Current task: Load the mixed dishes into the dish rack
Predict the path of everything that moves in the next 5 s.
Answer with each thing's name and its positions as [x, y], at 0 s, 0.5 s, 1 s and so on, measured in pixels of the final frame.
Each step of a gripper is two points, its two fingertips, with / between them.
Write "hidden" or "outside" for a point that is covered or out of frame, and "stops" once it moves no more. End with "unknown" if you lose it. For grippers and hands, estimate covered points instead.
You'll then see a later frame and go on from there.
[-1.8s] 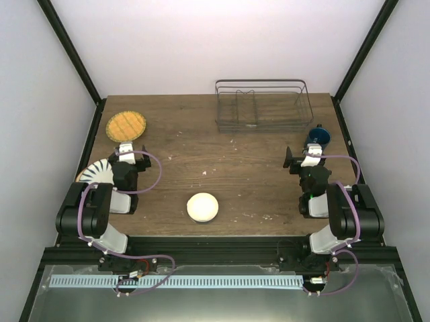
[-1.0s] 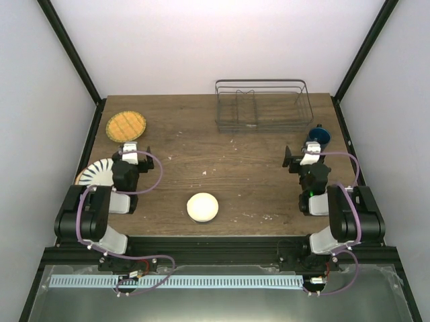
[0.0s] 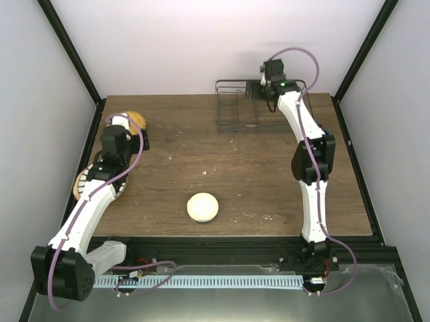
wire dish rack: [263, 107] [263, 107] [262, 108] [252, 117] [239, 129] [232, 138] [232, 141] stops
robot's left gripper: [116, 133]/[143, 129] [116, 137]/[143, 133] [118, 138]/[145, 135] [119, 139]/[146, 136] [120, 139]/[146, 136] [119, 141]/[145, 137] [118, 142]/[145, 138] [118, 143]/[145, 139] [127, 137]/[153, 132] [135, 139]/[160, 136] [135, 141]/[160, 138]
robot's right gripper: [246, 90]/[268, 93] [235, 111]/[256, 113] [234, 119]/[256, 121] [226, 134]/[248, 134] [206, 149]/[229, 148] [204, 158]/[227, 158] [203, 160]/[226, 160] [198, 149]/[223, 146] [230, 141]/[259, 136] [272, 133]/[298, 137] [309, 126]/[323, 131]

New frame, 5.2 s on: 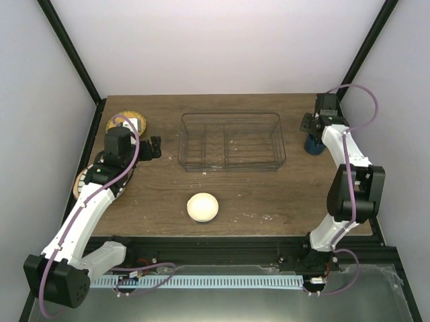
dark blue mug: [317, 140] [317, 140] [317, 140] [317, 140] [316, 143] [312, 139] [300, 131] [253, 145] [250, 141] [244, 145] [238, 149]
robot's left gripper: [135, 141]/[160, 138] [135, 141]/[160, 140] [136, 142]/[161, 140] [136, 142]/[162, 141] [137, 143]/[162, 142] [140, 143]/[165, 142] [161, 139]/[180, 137] [189, 142]/[202, 137] [208, 151]/[218, 144] [218, 152]/[226, 145] [221, 153]/[226, 148]
robot's right gripper: [307, 123]/[318, 127] [307, 127]/[319, 130] [321, 136]/[335, 141] [321, 142]/[335, 147] [320, 151]/[326, 154] [322, 153]/[324, 154] [307, 126]/[310, 126] [262, 139]/[265, 138] [262, 135]/[265, 134] [251, 141]/[253, 140] [246, 143]/[248, 142]

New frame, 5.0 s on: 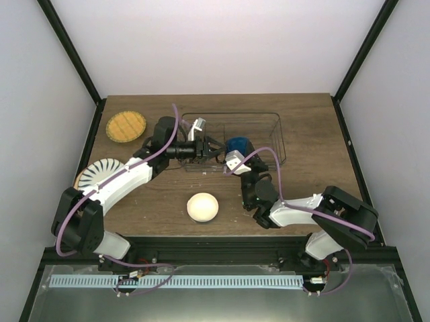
dark blue mug: [237, 150] [238, 149] [237, 151] [236, 151] [235, 151] [237, 150] [239, 144] [233, 128] [234, 125] [251, 130] [261, 130]
robot's left gripper: [221, 153]/[226, 148] [223, 154]/[227, 151] [225, 155]/[227, 153] [224, 155]/[225, 154] [223, 156]/[224, 155] [226, 151]/[227, 151] [226, 143]/[227, 143] [220, 127]/[221, 126] [225, 127]/[226, 128] [242, 126]/[244, 127] [252, 132]/[254, 133]
robot's right gripper: [246, 143]/[248, 142] [247, 143]/[249, 142] [246, 146]/[248, 145] [244, 146]/[247, 145] [244, 146]/[246, 145] [244, 145]/[251, 143] [242, 149]/[258, 143] [251, 147]/[275, 143] [259, 151]/[289, 151] [267, 157]/[297, 158] [268, 157]/[297, 158]

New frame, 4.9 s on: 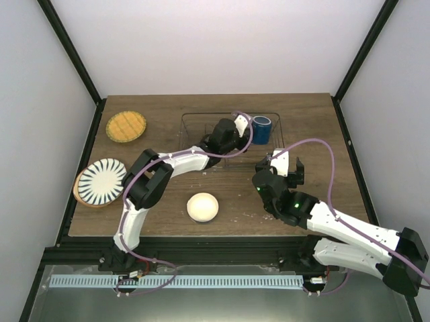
robot's left gripper: [251, 131]/[253, 132] [252, 133]/[254, 134] [255, 132]/[257, 133] [252, 129]/[261, 134] [242, 133]/[258, 142] [236, 125]/[256, 135] [209, 126]/[233, 136] [170, 190]/[195, 199] [171, 205]/[195, 211] [181, 210]/[202, 216] [192, 213]/[195, 213]

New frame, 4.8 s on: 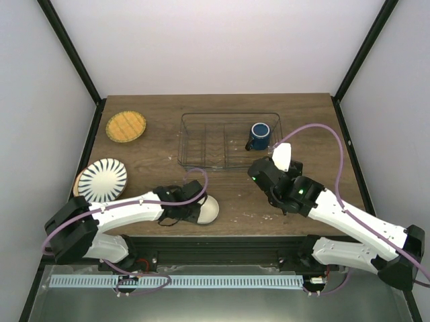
teal bowl with cream interior: [204, 209] [205, 214] [209, 186] [211, 181] [214, 179] [217, 180] [216, 180] [216, 178] [217, 177] [217, 178] [221, 175]
robot's left gripper: [189, 212]/[197, 214] [195, 210]/[196, 211] [198, 180]/[199, 180] [202, 173]/[203, 173] [206, 170]/[207, 171] [211, 172]/[212, 173] [207, 169]/[208, 169] [209, 169]/[210, 169] [210, 168]/[210, 169] [211, 167]/[215, 169] [203, 168]/[219, 175]
robot's right gripper: [261, 160]/[291, 161] [255, 164]/[283, 164] [232, 171]/[256, 165] [225, 180]/[245, 171] [222, 186]/[239, 176] [218, 189]/[231, 177] [218, 189]/[231, 178] [216, 191]/[227, 180] [217, 187]/[226, 179] [217, 188]/[227, 180] [220, 184]/[231, 177]

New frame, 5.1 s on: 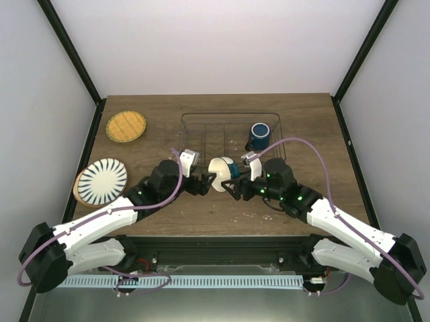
teal bowl with cream interior: [223, 174] [233, 158] [241, 146] [245, 151] [247, 155] [248, 155] [249, 157] stops
robot's left gripper: [198, 168]/[217, 176] [184, 167]/[206, 175] [181, 172]/[203, 180] [181, 174]/[202, 182] [181, 174]/[202, 183] [182, 175]/[202, 185] [182, 176]/[203, 185] stops
robot's right gripper: [222, 183]/[234, 176] [226, 165]/[243, 160] [232, 155]/[251, 150] [238, 155]/[256, 149] [241, 159]/[258, 152] [243, 159]/[259, 152] [246, 160]/[261, 152] [248, 162]/[262, 153] [246, 162]/[261, 152] [239, 162]/[258, 150] [234, 164]/[254, 151]

